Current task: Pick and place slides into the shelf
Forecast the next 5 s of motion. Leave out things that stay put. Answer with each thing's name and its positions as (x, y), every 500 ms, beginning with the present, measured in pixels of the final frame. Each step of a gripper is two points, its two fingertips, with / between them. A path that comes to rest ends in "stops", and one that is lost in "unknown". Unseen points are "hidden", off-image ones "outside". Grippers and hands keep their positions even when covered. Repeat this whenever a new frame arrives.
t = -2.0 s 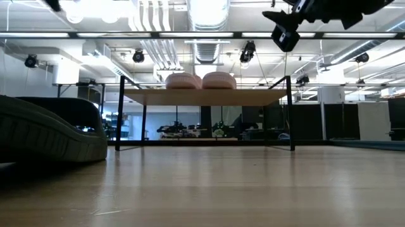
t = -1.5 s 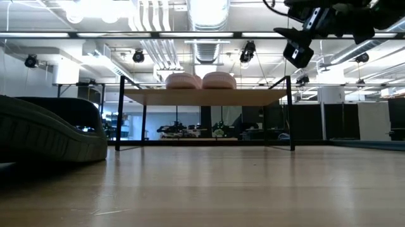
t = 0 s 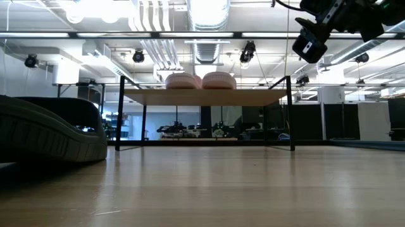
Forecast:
black slide sandal: (46, 130) (46, 130) (46, 130) (46, 130) (46, 130) (59, 105) (76, 75) (178, 75) (214, 106) (229, 132) (234, 138)
robot's left gripper: outside (5, 50)/(4, 50) (34, 69)/(30, 74) (57, 84)/(54, 92) (52, 97)/(48, 103) (60, 116)/(55, 126) (95, 123)/(95, 124) (203, 92)/(203, 93) (222, 107)/(222, 107) (226, 122)/(229, 128) (220, 116)/(226, 125)
robot's right gripper: outside/(297, 18) outside/(293, 24) outside/(292, 25) (306, 3)/(294, 28) (307, 6)/(294, 31) (307, 8)/(295, 33) (308, 7)/(296, 32) outside/(295, 3) outside outside/(299, 5) outside/(299, 5)

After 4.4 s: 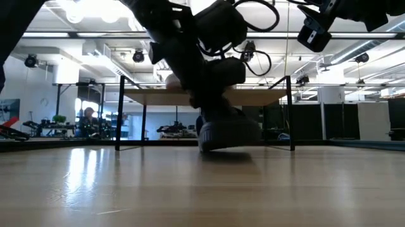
black slide sandal: (228, 131) (234, 138) stops
black slide sandal: hidden hidden hidden hidden hidden hidden hidden hidden (92, 69) (144, 99) (152, 133)
robot's left gripper: (225, 123)/(226, 127) (223, 120)/(229, 129) (162, 63)/(165, 61) outside outside outside outside outside (144, 86)/(144, 86) (156, 104)/(156, 104) (162, 118)/(163, 126)
robot's right gripper: outside/(299, 5) outside/(299, 5) outside/(300, 5) outside/(299, 5) outside/(299, 7) outside/(298, 9) outside/(298, 9) outside/(298, 9) outside/(300, 15) stops

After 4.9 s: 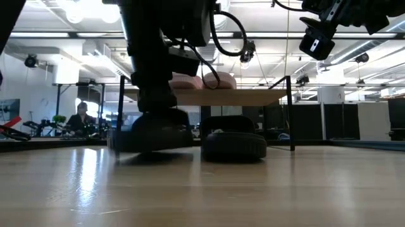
black slide sandal: (234, 138) (234, 138) (234, 138) (234, 138) (234, 138) (234, 138) (237, 138) (242, 139) stops
black slide sandal: (152, 131) (151, 139) (151, 139) (151, 139) (156, 139) (160, 139) (170, 139) (181, 139) stops
robot's left gripper: (161, 118)/(161, 123) (172, 83)/(177, 87) (132, 83)/(134, 83) (104, 92)/(104, 92) (109, 131)/(109, 131) (138, 141)/(138, 141) (154, 133)/(154, 133) (158, 93)/(158, 93) (207, 97)/(207, 97) (197, 136)/(197, 136) (180, 156)/(180, 156)
robot's right gripper: outside/(301, 17) outside/(302, 17) outside/(302, 18) outside (300, 27)/(300, 51) (307, 95)/(314, 109) (296, 91)/(302, 106) (313, 77)/(314, 96) (305, 71)/(305, 89) stops

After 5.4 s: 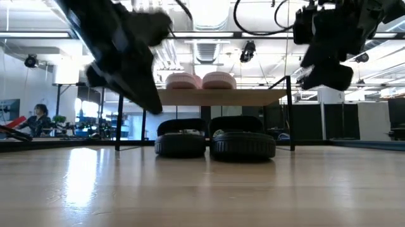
black slide sandal: (242, 139) (242, 139) (242, 139) (242, 139) (240, 138) (230, 137) stops
robot's left gripper: (163, 121)/(163, 121) (132, 94)/(132, 94) (131, 96)/(131, 96) (111, 92)/(111, 92) (106, 92)/(106, 92) (109, 91)/(109, 91) (147, 110)/(147, 110) (158, 136)/(158, 136) (177, 164)/(177, 164) (173, 163)/(173, 163) (179, 156)/(179, 156)
robot's right gripper: (301, 68)/(303, 87) (291, 71)/(290, 95) (280, 68)/(277, 87) (253, 112)/(253, 112) (251, 153)/(251, 153) (224, 136)/(224, 136) (244, 99)/(244, 99) (266, 68)/(266, 68) (273, 76)/(273, 76) stops

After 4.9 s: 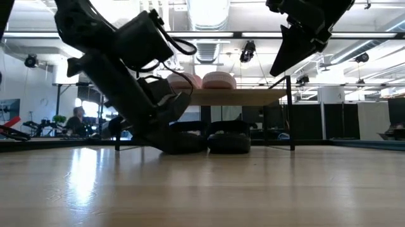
robot's left gripper: (178, 157)/(178, 157) (195, 138)/(195, 138) (122, 75)/(122, 75) (113, 62)/(113, 62) (114, 65)/(114, 65) (139, 93)/(139, 93) (189, 143)/(189, 143) (191, 148)/(191, 148) (203, 139)/(203, 139) (231, 28)/(231, 28) outside
robot's right gripper: (271, 75)/(271, 75) (277, 80)/(277, 80) (241, 120)/(241, 120) (231, 149)/(231, 149) (228, 147)/(228, 147) (225, 126)/(225, 126) (259, 49)/(259, 49) (261, 52)/(261, 52) (261, 51)/(261, 51) (240, 0)/(240, 0) (294, 15)/(294, 15)

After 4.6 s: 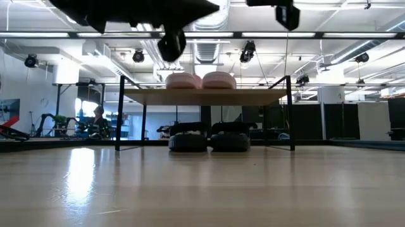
robot's left gripper: (224, 13)/(224, 13) outside outside outside outside outside outside outside outside stops
robot's right gripper: (246, 1)/(246, 1) (303, 22)/(303, 22) (332, 2)/(332, 2) (350, 6)/(350, 6) (342, 39)/(342, 39) (329, 13)/(329, 13) (326, 25)/(325, 25) (340, 15)/(340, 15) stops

